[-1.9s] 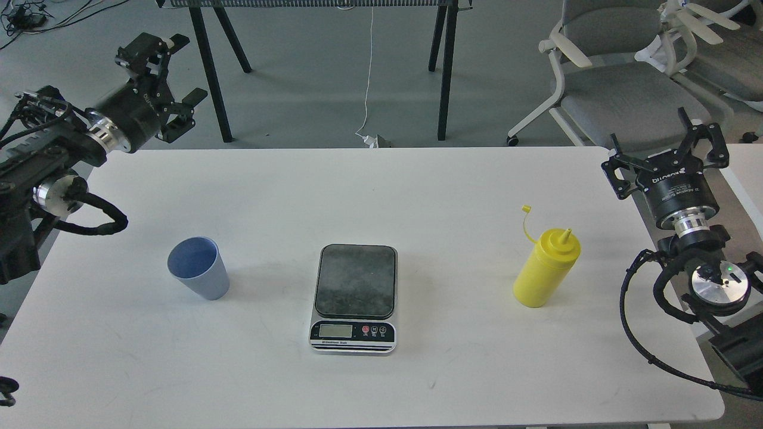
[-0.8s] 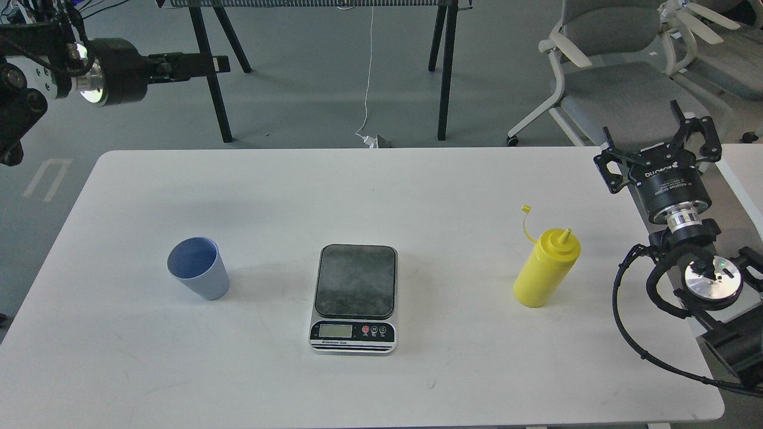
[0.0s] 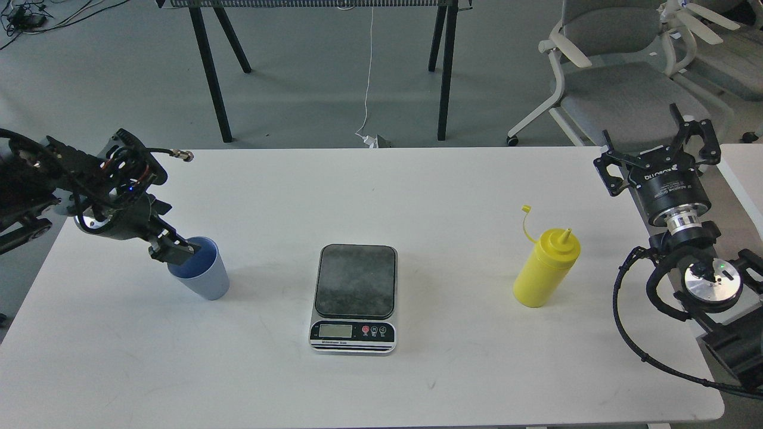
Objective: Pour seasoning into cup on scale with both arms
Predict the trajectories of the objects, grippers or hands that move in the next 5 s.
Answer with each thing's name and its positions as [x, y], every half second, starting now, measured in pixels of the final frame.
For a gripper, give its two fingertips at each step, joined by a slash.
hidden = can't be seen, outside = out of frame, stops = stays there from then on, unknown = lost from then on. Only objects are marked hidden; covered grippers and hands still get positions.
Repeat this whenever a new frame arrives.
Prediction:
blue plastic cup: [199, 268] [199, 268] [199, 268] [199, 268] [200, 268] [203, 266] [198, 242] [263, 224] [328, 231] [345, 258] [352, 269]
robot's left gripper: [196, 254]/[170, 216] [195, 262]/[170, 226] [201, 260]/[177, 228] [205, 262]/[186, 236] [203, 255]/[193, 241] [196, 254]/[194, 251] [191, 241]/[189, 238] [227, 202]/[225, 199] [340, 220]/[339, 217] [343, 247]/[342, 244] [349, 265]/[345, 256]
robot's right gripper: [669, 110]/[607, 133] [670, 112]/[608, 135] [669, 114]/[607, 137] [672, 115]/[610, 139] [672, 118]/[611, 141] [673, 119]/[611, 142] [671, 121]/[610, 144] [669, 121]/[607, 143] [670, 122]/[608, 144] [672, 125]/[611, 147] [675, 126]/[614, 148]

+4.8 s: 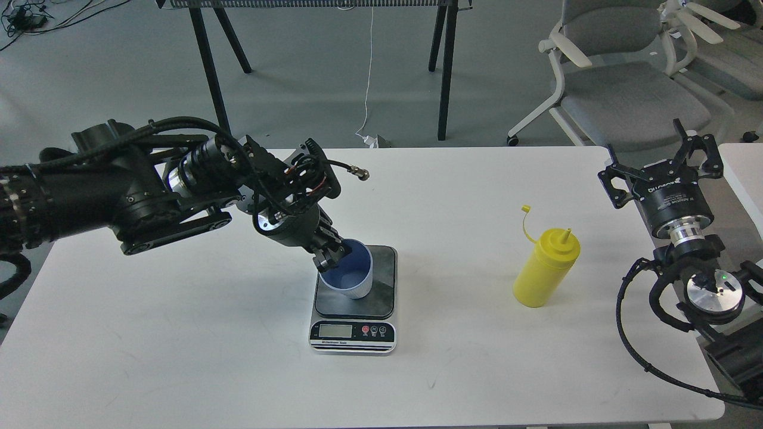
yellow squeeze bottle: [546, 268] [546, 268] [546, 268] [546, 268] [546, 268] [546, 268] [546, 268] [546, 268] [546, 268] [546, 268] [550, 232]
robot's left gripper: [346, 255]/[345, 251] [362, 266]/[352, 244] [376, 209]/[348, 178] [361, 69]/[324, 75] [317, 13]/[300, 54] [308, 48]/[296, 88] [306, 46]/[294, 86] [307, 51]/[297, 91] [304, 60]/[294, 100] [303, 65]/[293, 105] [300, 73]/[290, 112]
robot's right gripper: [672, 125]/[611, 147] [675, 127]/[613, 149] [674, 125]/[613, 148] [667, 108]/[604, 132] outside/[720, 82] [721, 263]/[659, 269] [616, 300]/[565, 313] [591, 283]/[541, 298] [569, 269]/[521, 285] [567, 254]/[520, 268] [531, 247]/[530, 247]

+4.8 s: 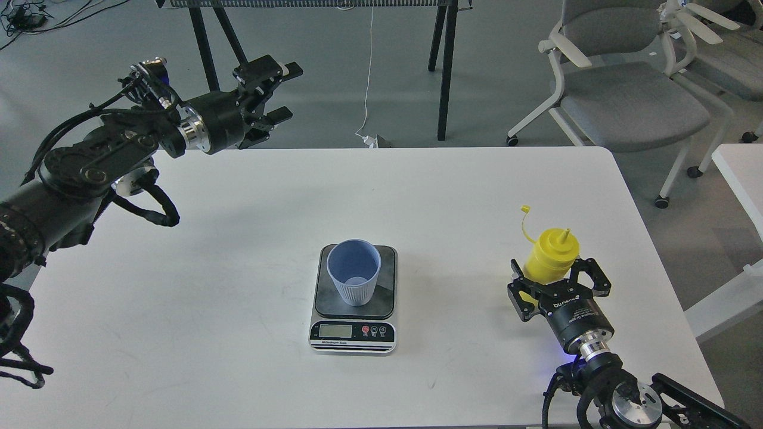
yellow squeeze bottle: [547, 268] [557, 148] [444, 74] [396, 112] [365, 151] [352, 170] [438, 117] [526, 62] [629, 58] [603, 231] [557, 265]
robot's left gripper: [301, 73]/[291, 112] [301, 73]/[290, 112] [298, 71]/[288, 111] [296, 72]/[286, 111] [295, 74]/[286, 113] [295, 75]/[286, 115] [295, 75]/[285, 114] [294, 74]/[285, 113] [294, 79]/[284, 118] [296, 83]/[286, 121] [294, 88]/[285, 126]
robot's right gripper: [534, 251]/[532, 252] [542, 132]/[541, 132] [415, 70]/[415, 70] [375, 120]/[375, 121] [349, 159]/[349, 159] [337, 178]/[338, 178] [340, 176]/[340, 176] [451, 37]/[451, 38] [614, 41]/[613, 41] [589, 217]/[588, 217] [542, 249]/[541, 250]

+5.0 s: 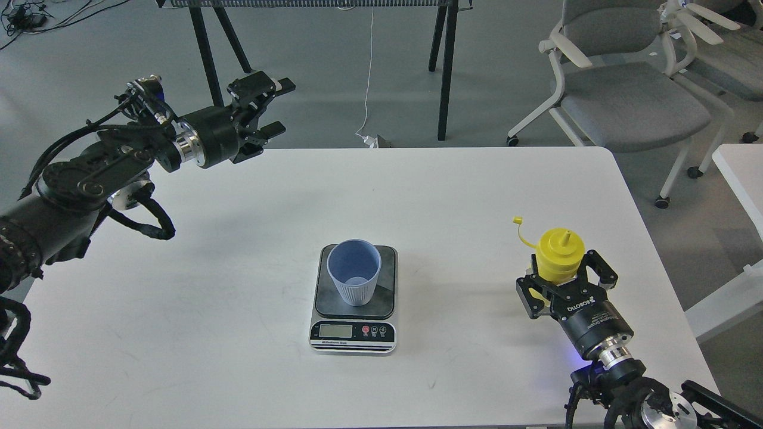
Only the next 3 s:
yellow squeeze bottle: [556, 266] [555, 275] [556, 282] [563, 287] stops
robot's left gripper: [294, 88]/[284, 126] [293, 88]/[284, 126] [293, 88]/[283, 126] [285, 89]/[276, 127] [286, 89]/[276, 127] [272, 91]/[264, 130] [218, 81]/[215, 123]
robot's right gripper: [541, 249]/[540, 250] [555, 247]/[526, 258] [569, 255]/[522, 272] [587, 284]/[540, 303] [608, 315]/[559, 337] [720, 252]/[658, 276] [688, 93]/[623, 126]

